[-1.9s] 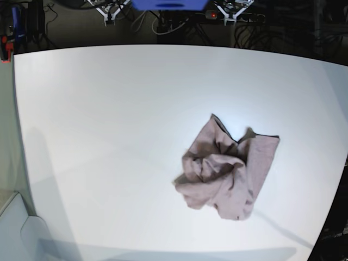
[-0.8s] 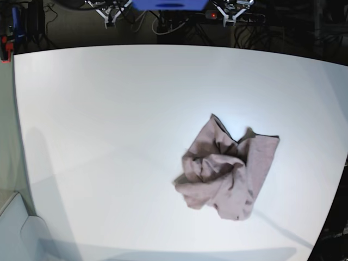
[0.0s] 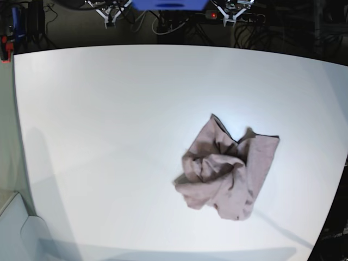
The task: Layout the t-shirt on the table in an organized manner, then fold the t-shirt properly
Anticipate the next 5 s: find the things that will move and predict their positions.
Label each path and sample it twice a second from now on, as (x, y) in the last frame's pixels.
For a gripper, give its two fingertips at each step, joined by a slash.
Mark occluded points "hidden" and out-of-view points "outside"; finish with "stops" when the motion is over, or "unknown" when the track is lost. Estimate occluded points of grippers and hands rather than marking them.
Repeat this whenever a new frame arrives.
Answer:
mauve t-shirt: (227, 169) (227, 169) (227, 169) (227, 169) (227, 169) (227, 169) (227, 169) (227, 169) (227, 169) (227, 169) (218, 168)
robot's left gripper: (223, 2)/(223, 2) outside outside (242, 5)/(242, 5) (259, 43)/(259, 43) (271, 71)/(271, 71) (282, 68)/(282, 68) (281, 63)/(281, 63) (281, 63)/(281, 63) (281, 63)/(281, 63) (287, 65)/(287, 65)
robot's right gripper: (117, 3)/(117, 3) outside outside (91, 11)/(90, 11) (96, 63)/(95, 63) (146, 139)/(145, 139) (209, 161)/(196, 165) (208, 162)/(195, 166) (216, 156)/(204, 159) (218, 162)/(215, 163) (206, 214)/(205, 214)

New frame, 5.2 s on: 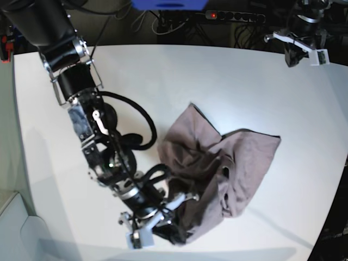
mauve t-shirt: (213, 168) (185, 170) (162, 172) (160, 172) (160, 172) (160, 172) (160, 158) (158, 146) (158, 139) stops
robot's left gripper: (288, 66)/(288, 66) (290, 88)/(289, 88) (281, 115)/(268, 116) (223, 133)/(210, 133) (199, 124)/(187, 123) (192, 119)/(191, 119) (170, 103)/(169, 103) (169, 69)/(168, 69) (182, 55)/(157, 37) (253, 111)/(219, 108) (286, 131)/(259, 142)
robot's right gripper: (186, 238)/(185, 239) (89, 239)/(88, 238) (63, 186)/(53, 175) (61, 155)/(48, 146) (62, 141)/(49, 132) (59, 142)/(45, 134) (58, 148)/(45, 139) (59, 146)/(45, 138) (60, 142)/(47, 133) stops

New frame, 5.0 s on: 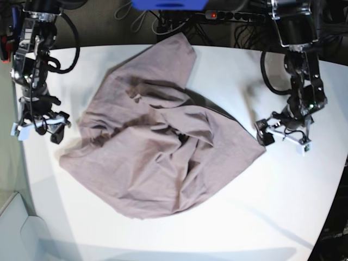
mauve t-shirt: (158, 137) (158, 137) (157, 137) (164, 141) (171, 146) (177, 150) (178, 151) stops
robot's left gripper: (286, 131)/(259, 142) (267, 147)/(240, 154) (255, 151)/(244, 153) (258, 163)/(258, 164) (297, 250)/(296, 250) (275, 244)/(261, 242) (275, 216)/(250, 214) (218, 153)/(190, 147) (222, 127)/(194, 126) (221, 127)/(201, 127) (220, 138)/(219, 138)
robot's right gripper: (60, 143)/(46, 134) (60, 144)/(46, 136) (59, 147)/(45, 139) (59, 147)/(45, 139) (55, 143)/(41, 135) (57, 133)/(43, 125) stops

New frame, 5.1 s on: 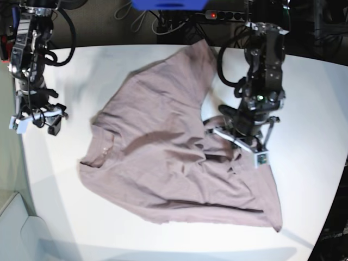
mauve t-shirt: (179, 152) (193, 147) (208, 141) (213, 139) (213, 139) (213, 139) (206, 140) (195, 139) (197, 137) (199, 136) (200, 134)
robot's left gripper: (232, 145)/(231, 146) (324, 122)/(324, 123) (336, 91)/(335, 92) (335, 85)/(334, 85) (335, 92)/(334, 93) (335, 92)/(335, 93) (336, 94)/(335, 95) (335, 103)/(335, 104) (317, 86)/(317, 86) (319, 75)/(314, 82) (318, 76)/(311, 81)
robot's right gripper: (57, 134)/(43, 127) (61, 135)/(47, 128) (88, 140)/(73, 135) (110, 120)/(94, 117) (125, 119)/(110, 118) (152, 104)/(138, 105) (118, 113)/(112, 113) (86, 122)/(81, 121) (97, 119)/(91, 120) (111, 78)/(104, 79) (118, 69)/(106, 72)

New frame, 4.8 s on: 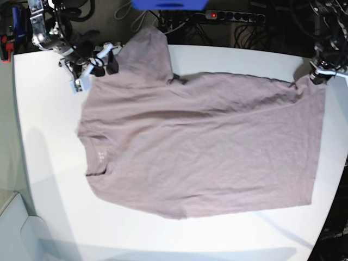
mauve t-shirt: (200, 134) (200, 134) (200, 134) (199, 136) (200, 142) (207, 167) (206, 205) (193, 221) (179, 217) (177, 213) (185, 210)
robot's left gripper: (321, 77)/(314, 83) (316, 72)/(309, 77) (315, 71)/(309, 76) (310, 71)/(309, 71) (327, 113)/(327, 114) outside (345, 249)/(345, 249) outside outside outside outside
robot's right gripper: (118, 72)/(106, 74) (122, 66)/(108, 69) (121, 64)/(108, 66) (124, 66)/(123, 66) (121, 100)/(120, 100) (113, 157)/(112, 157) (72, 228)/(71, 228) outside outside outside outside

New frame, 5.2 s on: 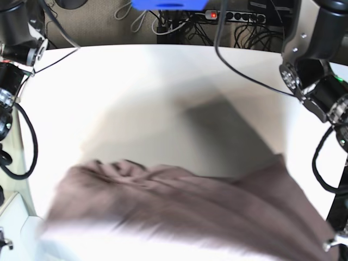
mauve t-shirt: (190, 209) (264, 179) (253, 177) (249, 173) (248, 171) (250, 170) (249, 173) (229, 185) (180, 198) (146, 206) (152, 209)
robot's left gripper: outside outside (335, 256)/(334, 256) (328, 235)/(328, 235) (321, 234)/(320, 234) (320, 228)/(319, 228) (340, 224)/(339, 224) (336, 251)/(335, 251) outside outside outside
robot's right gripper: outside outside (141, 188)/(133, 187) (197, 142)/(187, 141) (202, 149)/(191, 148) (205, 144)/(204, 144) (199, 174)/(199, 175) (99, 244)/(98, 244) (3, 258)/(3, 258) outside outside

